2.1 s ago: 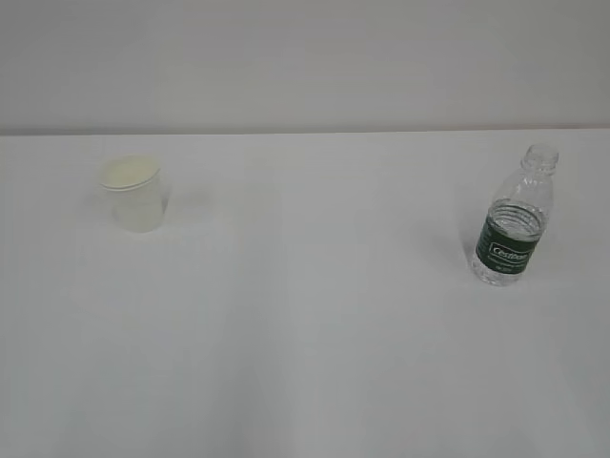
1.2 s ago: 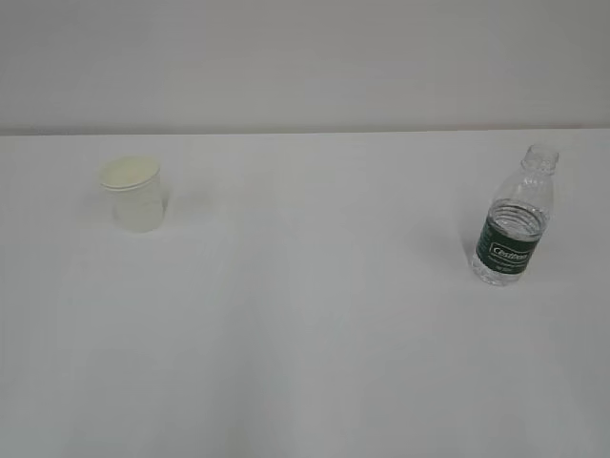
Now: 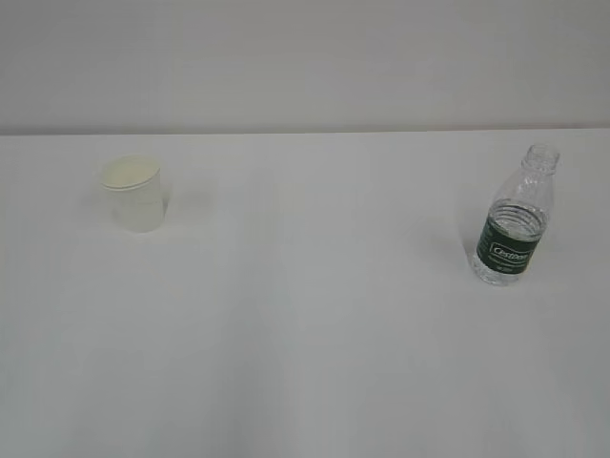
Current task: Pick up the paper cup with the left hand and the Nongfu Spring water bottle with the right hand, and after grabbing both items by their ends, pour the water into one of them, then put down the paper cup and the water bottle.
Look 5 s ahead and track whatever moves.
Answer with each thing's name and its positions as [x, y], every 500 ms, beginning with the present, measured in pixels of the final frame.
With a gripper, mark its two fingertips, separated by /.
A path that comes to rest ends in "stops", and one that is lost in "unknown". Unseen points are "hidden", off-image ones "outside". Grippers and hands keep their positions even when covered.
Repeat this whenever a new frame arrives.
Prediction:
robot's left gripper: outside outside outside outside outside outside outside outside/[8, 194] outside/[24, 205] [9, 243]/[50, 248] [8, 295]/[47, 301]
robot's right gripper: outside outside outside outside outside outside outside outside [594, 218]/outside [560, 245]/outside [560, 295]/outside

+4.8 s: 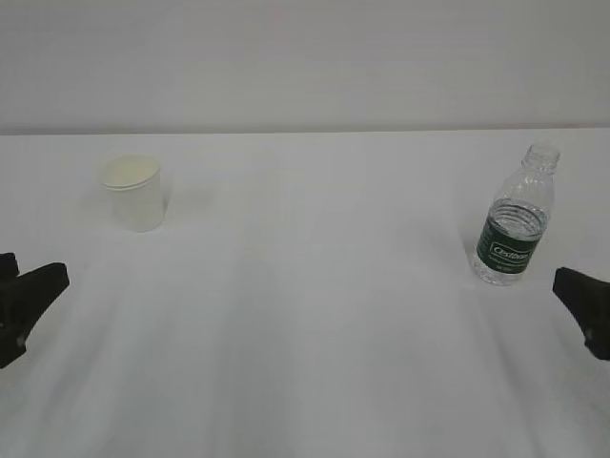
robot's left gripper: [17, 261]/[57, 269] outside/[33, 298] [7, 327]/[48, 327] [21, 286]/[61, 285] [44, 232]/[82, 231] [66, 244]/[111, 245] [70, 223]/[116, 224] stops
robot's right gripper: [559, 280]/outside [557, 294]/outside [537, 296]/[594, 288] [540, 308]/[597, 304] [534, 285]/[590, 280] [513, 291]/[566, 287] [500, 278]/[550, 274] [488, 268]/[537, 265] [480, 252]/[528, 249] [474, 234]/[521, 231] [471, 234]/[517, 231]

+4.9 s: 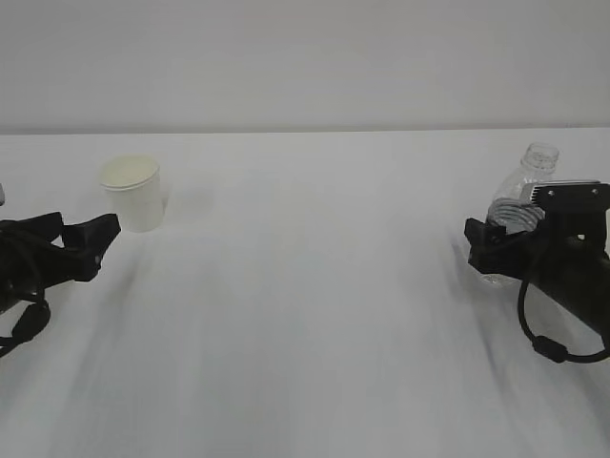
clear water bottle with green label: [515, 219] [514, 216] [512, 216] [509, 201] [512, 176] [515, 156] stops
robot's left gripper: [67, 221]/[113, 222] [67, 221]/[113, 222] [67, 221]/[113, 222] [64, 221]/[108, 221] [69, 256]/[114, 260] [87, 237]/[137, 242] [104, 212]/[151, 216] [117, 202]/[160, 206] [128, 200]/[168, 204] [132, 192]/[172, 195] [135, 197]/[170, 200]
robot's right gripper: [472, 231]/[518, 228] [473, 237]/[515, 234] [473, 237]/[509, 234] [470, 227]/[506, 222] [467, 198]/[504, 188] [471, 190]/[508, 179] stops

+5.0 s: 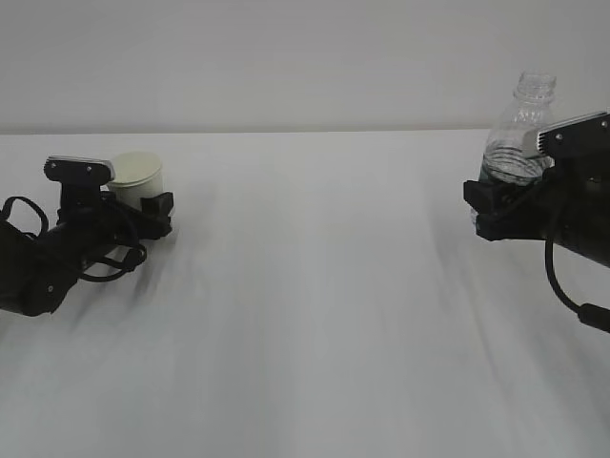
white paper cup: [139, 190] [140, 186] [142, 158] [175, 177] [208, 195] [263, 209] [336, 221] [352, 223] [367, 225] [371, 225] [371, 241]
clear water bottle with green label: [514, 158] [514, 158] [513, 158] [505, 158] [497, 158] [488, 163] [498, 157] [505, 154] [512, 150] [520, 173] [520, 188]
robot's left gripper: [135, 197]/[170, 200] [139, 195]/[171, 198] [146, 168]/[178, 175] [190, 179]/[215, 190] [226, 202]/[243, 218] [283, 214]/[299, 237] [352, 228]/[368, 259] [386, 233]/[405, 266] [385, 231]/[405, 263] [385, 231]/[405, 264] [381, 245]/[399, 279]
robot's right gripper: [470, 192]/[507, 180] [470, 192]/[507, 180] [469, 193]/[506, 180] [458, 199]/[493, 184] [454, 197]/[488, 179] [445, 205]/[476, 185] [453, 200]/[484, 177] [470, 199]/[502, 170] [468, 199]/[500, 172] [466, 220]/[499, 196] [472, 226]/[508, 201]

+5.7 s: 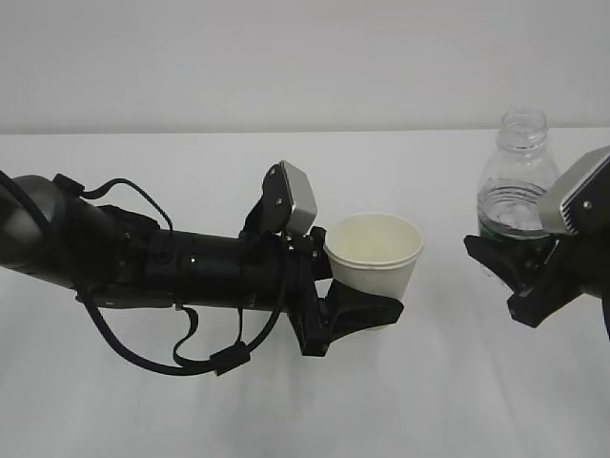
white paper cup: [373, 268] [376, 268] [385, 264] [400, 266] [408, 275] [410, 279] stops
clear water bottle with green label: [517, 204] [514, 204] [515, 198] [515, 205] [514, 209] [513, 208] [512, 198] [508, 193] [506, 197] stops
robot's left gripper: [381, 272]/[398, 307] [385, 270]/[401, 306] [401, 266]/[419, 303] [413, 269]/[432, 308] [418, 275]/[437, 315] [420, 283]/[437, 325] stops
robot's right gripper: [470, 242]/[502, 211] [472, 241]/[499, 201] [483, 237]/[507, 196] [486, 239]/[506, 198] [488, 240]/[504, 197] [488, 231]/[502, 187] [488, 215]/[501, 170] [487, 209]/[497, 163] [487, 214]/[493, 169] [489, 207]/[492, 162] [488, 208]/[489, 164]

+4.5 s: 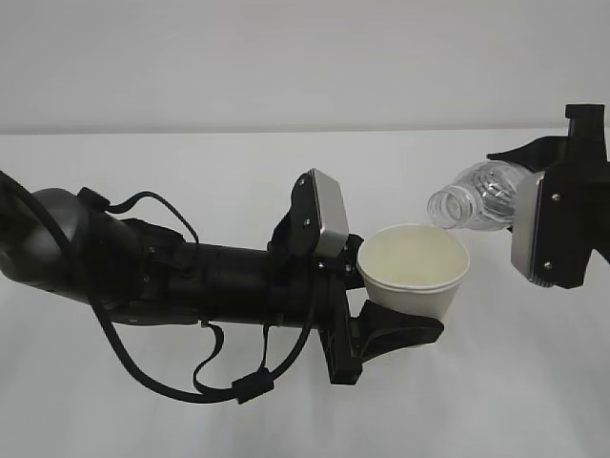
clear water bottle with green label: [503, 194] [501, 196] [499, 192] [497, 184] [498, 179] [496, 179] [492, 181] [487, 183] [488, 184] [486, 177] [485, 176]
robot's right gripper: [489, 207]/[492, 163] [488, 208]/[489, 163] [485, 206]/[484, 162] [488, 192]/[486, 148] [490, 187]/[487, 143] [490, 184]/[487, 140] [491, 184]/[487, 141] [484, 186]/[477, 144] [484, 186]/[477, 145] [484, 179]/[477, 138] [484, 176]/[477, 136]

